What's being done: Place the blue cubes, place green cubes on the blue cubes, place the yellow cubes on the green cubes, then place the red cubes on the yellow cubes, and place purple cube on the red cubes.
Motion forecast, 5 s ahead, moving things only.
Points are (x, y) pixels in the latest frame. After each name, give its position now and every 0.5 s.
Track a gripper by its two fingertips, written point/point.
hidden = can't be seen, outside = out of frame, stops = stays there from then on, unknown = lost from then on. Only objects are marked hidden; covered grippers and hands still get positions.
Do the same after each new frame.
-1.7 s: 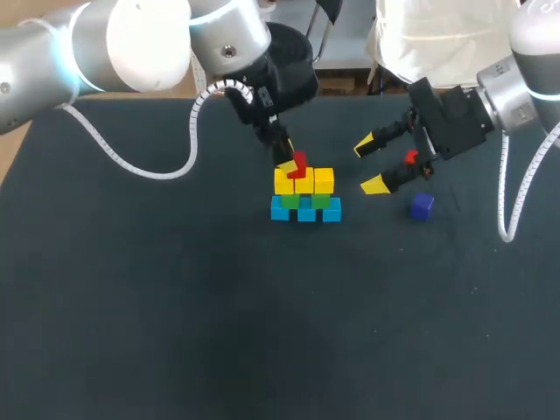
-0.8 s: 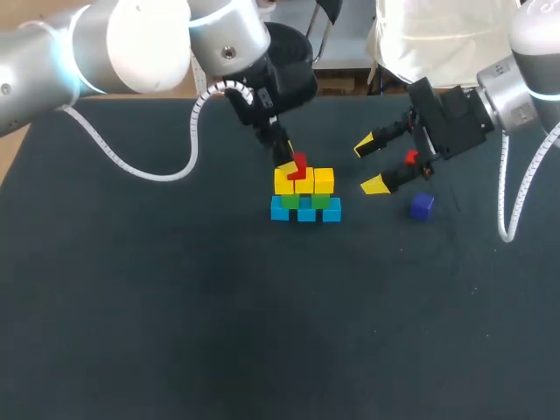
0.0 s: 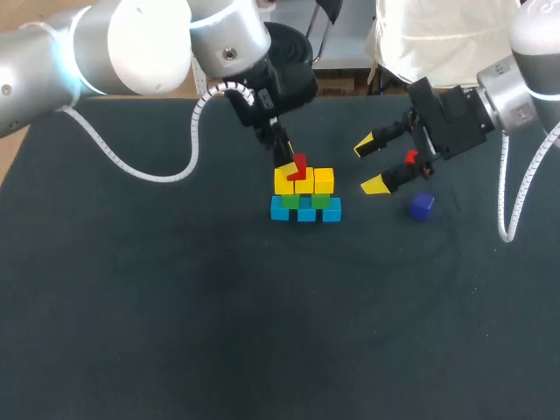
robot's left gripper: (289, 159)/(291, 170) (289, 159)/(291, 170) (288, 148)/(294, 175) (291, 129)/(295, 160) (266, 114)/(271, 139) (247, 112)/(256, 138) (242, 116)/(252, 144) (242, 116)/(252, 144) (242, 116)/(252, 144) (244, 113)/(251, 141) (233, 111)/(239, 143)
robot's right gripper: (364, 188)/(358, 154) (364, 188)/(358, 154) (364, 188)/(358, 154) (364, 188)/(358, 154) (364, 188)/(358, 154) (364, 188)/(358, 154) (364, 188)/(359, 154) (415, 184)/(410, 148) (443, 189)/(435, 153) stops

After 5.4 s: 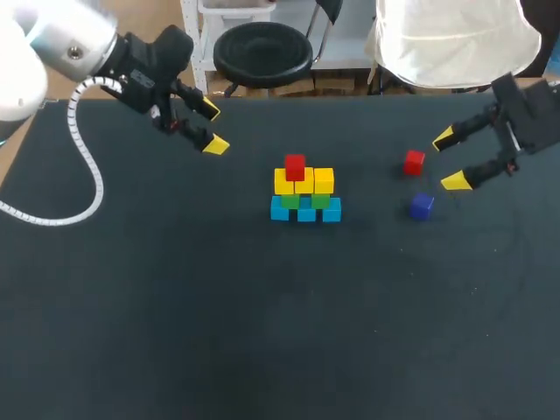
red cube: (414, 163) (414, 163) (414, 163) (414, 163) (414, 163) (414, 163) (414, 162) (412, 159) (405, 147) (398, 147) (375, 142)
robot's right gripper: (444, 184)/(437, 148) (444, 181)/(436, 147) (442, 179)/(435, 149) (433, 177)/(430, 147) (423, 171)/(420, 141) (414, 175)/(414, 148) (414, 166)/(414, 156) (415, 162)/(412, 152) (405, 148)/(402, 138) (406, 149)/(402, 138) (377, 146)/(373, 135)

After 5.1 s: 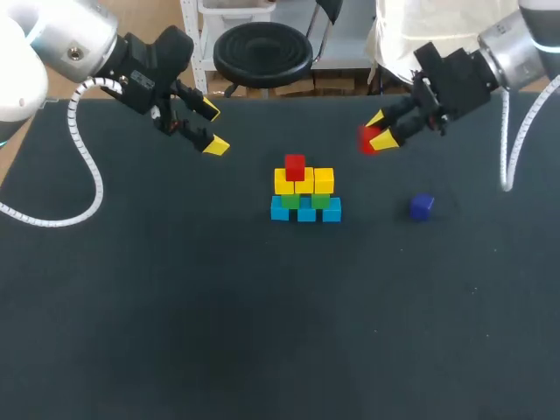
red cube: (370, 140) (360, 142) (349, 144) (350, 143) (348, 150) (338, 169) (328, 170) (323, 171) stops
robot's right gripper: (373, 144)/(369, 133) (355, 147)/(351, 135) (351, 148)/(348, 136) (351, 148)/(348, 136) (351, 149)/(348, 137) (339, 173)/(336, 160) (328, 175)/(325, 163) (324, 176)/(322, 165) stops

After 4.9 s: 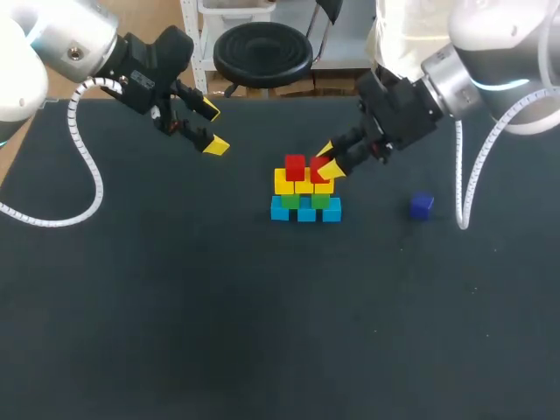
robot's right gripper: (321, 174)/(319, 164) (318, 173)/(316, 163) (317, 172)/(315, 162) (317, 172)/(315, 162) (318, 173)/(316, 163) (317, 173)/(315, 163) (317, 175)/(314, 159) (327, 172)/(323, 143) (339, 176)/(338, 160) (338, 171)/(338, 171) (334, 171)/(334, 171)

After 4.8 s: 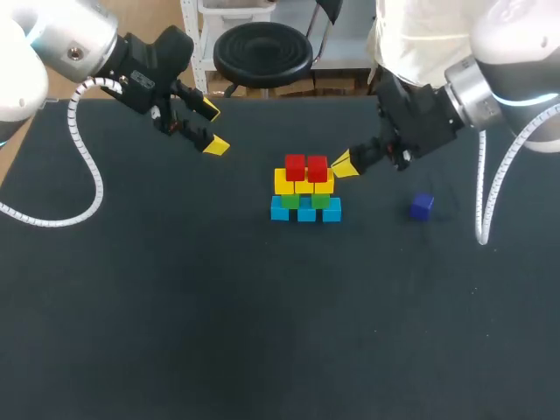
robot's right gripper: (336, 172)/(336, 172) (333, 170)/(333, 170) (336, 173)/(336, 173) (334, 173)/(334, 173) (330, 171)/(330, 171) (336, 168)/(336, 168) (330, 171)/(330, 171) (329, 172)/(329, 172) (334, 167)/(334, 166) (348, 168)/(348, 168) (335, 165)/(335, 165)

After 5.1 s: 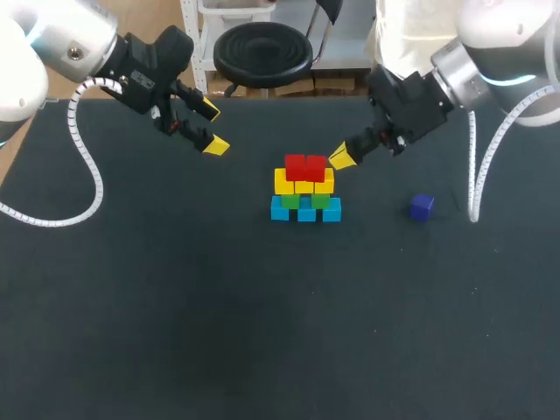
robot's right gripper: (334, 164)/(334, 164) (330, 164)/(330, 163) (334, 159)/(334, 157) (374, 181)/(372, 160) (384, 187)/(381, 158) (415, 193)/(418, 168) (443, 220)/(446, 192) (442, 224)/(441, 193) (442, 219)/(441, 186) (435, 216)/(450, 184) (439, 222)/(452, 191)

